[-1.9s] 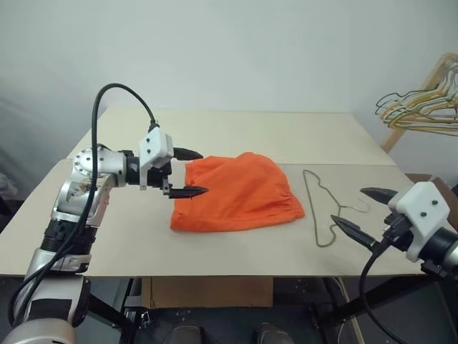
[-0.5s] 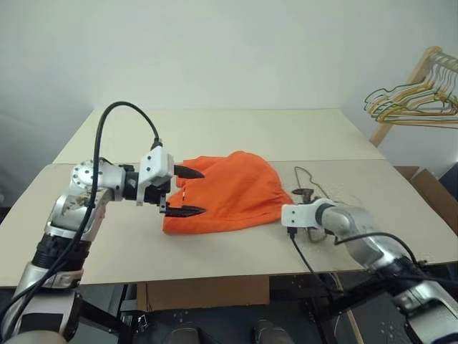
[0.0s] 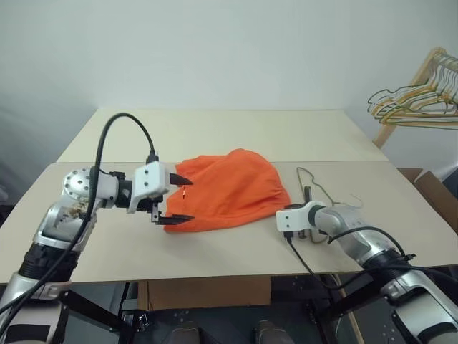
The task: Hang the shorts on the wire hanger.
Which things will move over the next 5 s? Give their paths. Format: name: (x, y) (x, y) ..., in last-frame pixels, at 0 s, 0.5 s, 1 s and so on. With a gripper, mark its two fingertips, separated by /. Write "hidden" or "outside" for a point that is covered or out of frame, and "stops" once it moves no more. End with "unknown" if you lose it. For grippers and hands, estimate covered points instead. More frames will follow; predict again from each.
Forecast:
orange shorts: (226, 193) (226, 189) (225, 181) (235, 72) (225, 166) (211, 216) (212, 223) (213, 229) (210, 232) stops
green wire hanger: (321, 204) (325, 206) (323, 205) (328, 206) (319, 200) (314, 203) (316, 204) (317, 204) (315, 203) (315, 203) (321, 168)
left gripper: (193, 183)/(195, 217) (179, 206)/(179, 217) (184, 186)/(184, 189) (166, 31)/(167, 33) (193, 173)/(192, 178) (171, 251)/(164, 259) (175, 232)/(166, 252) (179, 213)/(168, 244) (216, 182)/(215, 212) (235, 170)/(238, 199) (243, 156)/(249, 184)
right gripper: (285, 206)/(284, 214) (283, 199)/(283, 203) (279, 188)/(279, 191) (311, 35)/(309, 38) (288, 171)/(287, 174) (289, 230)/(288, 238) (302, 227)/(296, 246) (315, 224)/(305, 255) (318, 224)/(310, 238) (318, 224)/(316, 228) (348, 193)/(346, 196)

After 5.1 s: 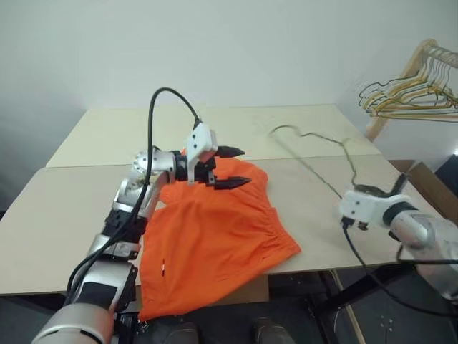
green wire hanger: (322, 159) (286, 167) (282, 169) (281, 169) (282, 171) (280, 176) (288, 186) (323, 217) (332, 246) (326, 247) (313, 246)
left gripper: (245, 153)/(252, 180) (245, 163)/(249, 188) (241, 178)/(242, 188) (240, 184)/(240, 187) (241, 182)/(241, 186) (240, 184)/(240, 187) (237, 183)/(237, 191) (223, 168)/(221, 199) (230, 186)/(225, 219) (226, 188)/(222, 221) (224, 188)/(219, 221)
right gripper: (355, 185)/(354, 188) (328, 174)/(326, 178) (325, 172)/(324, 176) (327, 167)/(322, 180) (333, 161)/(319, 196) (322, 185)/(316, 199) (320, 211)/(318, 214) (336, 262)/(335, 264) (345, 285)/(344, 289) (341, 287)/(341, 291) (328, 286)/(327, 289)

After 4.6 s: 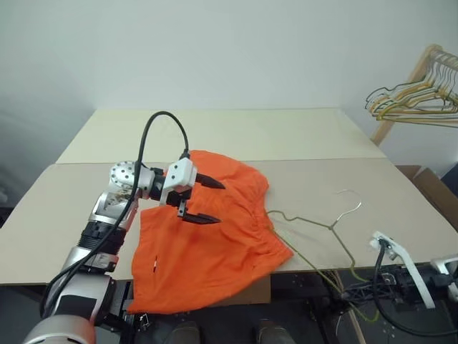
orange shorts: (203, 232) (204, 232) (205, 231) (204, 225) (203, 223) (208, 222) (205, 224) (206, 223) (203, 226) stops
green wire hanger: (322, 249) (310, 245) (299, 242) (291, 222) (290, 217) (292, 217) (293, 219) (296, 222) (298, 232) (300, 242) (295, 234)
left gripper: (225, 188)/(221, 221) (223, 188)/(219, 221) (222, 188)/(217, 221) (219, 188)/(214, 222) (219, 191)/(214, 224) (218, 198)/(212, 232) (219, 207)/(211, 241) (219, 210)/(210, 245) (218, 212)/(208, 246) stops
right gripper: (341, 293)/(341, 297) (324, 284)/(323, 287) (308, 274)/(306, 278) (293, 251)/(292, 254) (291, 244)/(291, 247) (293, 245)/(292, 248) (299, 249)/(298, 252) (304, 253)/(303, 256) (308, 266)/(307, 268) (312, 278)/(311, 280) (300, 265)/(299, 268)

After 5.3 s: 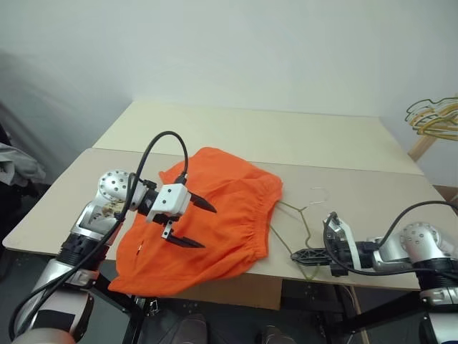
orange shorts: (198, 225) (200, 223) (203, 220) (210, 216) (211, 212) (206, 216) (201, 221) (200, 223) (198, 224) (195, 228) (194, 230)
green wire hanger: (289, 226) (286, 213) (289, 202) (287, 188) (274, 156) (254, 150) (244, 154) stops
left gripper: (217, 212)/(205, 247) (216, 212)/(205, 246) (217, 211)/(205, 245) (217, 211)/(206, 245) (215, 161)/(205, 197) (217, 132)/(206, 166) (216, 147)/(209, 165) (212, 162)/(209, 168) (209, 165)/(207, 170) stops
right gripper: (291, 255)/(291, 258) (292, 243)/(291, 246) (289, 229)/(288, 232) (283, 214)/(282, 217) (292, 188)/(291, 191) (291, 181)/(289, 184) (286, 182)/(285, 184) (295, 186)/(289, 192) (318, 205)/(300, 216) (288, 214)/(272, 224) (263, 220)/(257, 225)

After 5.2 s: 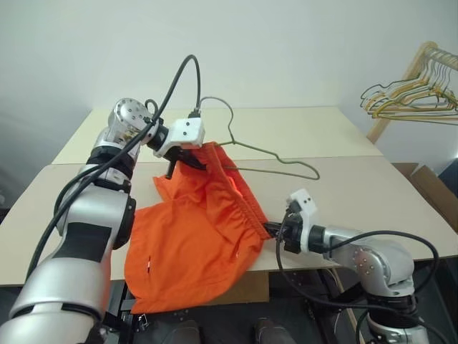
orange shorts: (195, 229) (233, 234) (238, 234) (242, 233) (247, 233) (245, 229) (246, 230) (247, 231) (256, 228) (297, 225) (358, 219)
green wire hanger: (242, 155) (230, 186) (234, 187) (237, 186) (240, 186) (237, 183) (238, 182) (240, 183) (260, 179) (328, 172) hidden
left gripper: (208, 165)/(206, 170) (198, 178)/(195, 183) (201, 179)/(198, 184) (204, 181)/(202, 186) (208, 182)/(206, 187) (206, 180)/(204, 185) (207, 180)/(205, 185) (210, 180)/(208, 185) (207, 164)/(204, 183) (219, 121)/(225, 148) (237, 100)/(249, 126)
right gripper: (263, 224)/(262, 227) (301, 209)/(300, 213) (291, 195)/(286, 203) (275, 179)/(266, 192) (259, 163)/(245, 181) (306, 176)/(294, 197) (297, 183)/(285, 202) (278, 199)/(276, 204) (293, 201)/(291, 205) (346, 203)/(344, 207) outside

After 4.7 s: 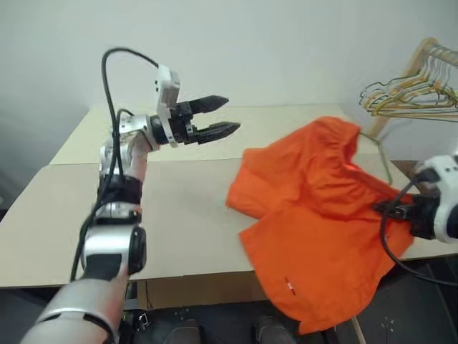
orange shorts: (321, 224) (383, 216) (412, 227) (419, 241) (428, 255) (438, 274) (440, 287) (439, 279) (438, 281) (435, 327) (435, 339)
left gripper: (229, 100)/(240, 125) (242, 101)/(254, 126) (249, 101)/(261, 127) (251, 99)/(262, 126) (253, 100)/(263, 127) (254, 103)/(264, 130) (255, 103)/(264, 131) (255, 104)/(264, 132) (243, 109)/(255, 138) (203, 157)/(215, 185) (201, 163)/(214, 192)
right gripper: (374, 204)/(372, 208) outside outside outside outside outside outside outside (422, 99)/(408, 123) (304, 149)/(281, 176) (308, 162)/(286, 187)

